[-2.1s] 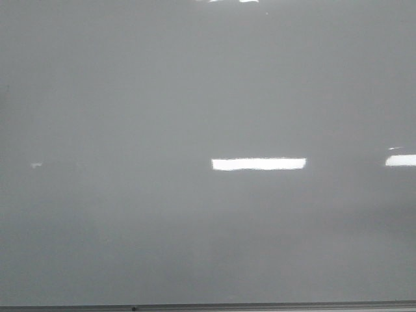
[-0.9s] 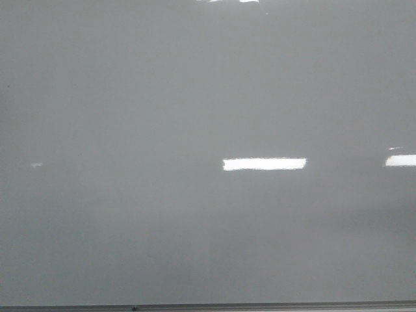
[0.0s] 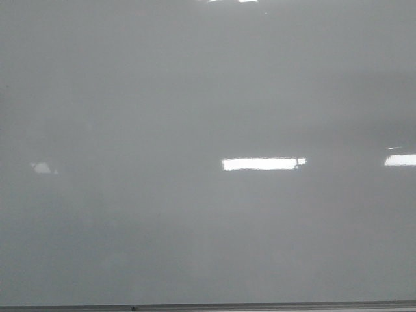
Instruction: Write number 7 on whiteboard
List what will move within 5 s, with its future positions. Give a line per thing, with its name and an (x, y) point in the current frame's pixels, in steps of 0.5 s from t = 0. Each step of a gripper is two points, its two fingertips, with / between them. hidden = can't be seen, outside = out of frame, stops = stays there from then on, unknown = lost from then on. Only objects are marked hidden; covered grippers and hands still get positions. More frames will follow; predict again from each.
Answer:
left gripper: outside outside outside outside outside outside outside outside (117, 113)/(133, 83) (131, 117)/(150, 82) (149, 123)/(171, 80)

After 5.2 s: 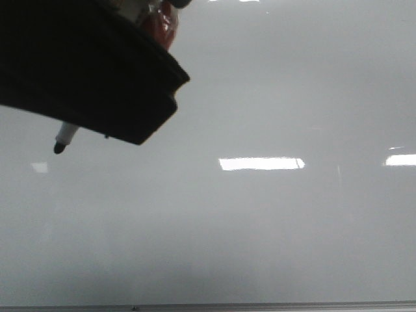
black whiteboard marker with taped red piece: (105, 62) (148, 43) (159, 32) (144, 43) (192, 54) (159, 101) (110, 146) (79, 131) (32, 123) (31, 108) hidden
left gripper: (156, 125)/(180, 79) (82, 75)/(107, 23) outside outside outside outside outside (6, 201)/(13, 120) (32, 199)/(39, 154) (42, 186)/(48, 151) outside
right gripper: (178, 3)/(140, 0) (194, 1)/(155, 0) outside (162, 29)/(151, 17) (210, 42)/(201, 29) (181, 86)/(166, 70) (138, 124)/(114, 103) (129, 90)/(85, 58) (87, 82)/(30, 43) (82, 43)/(34, 24) outside

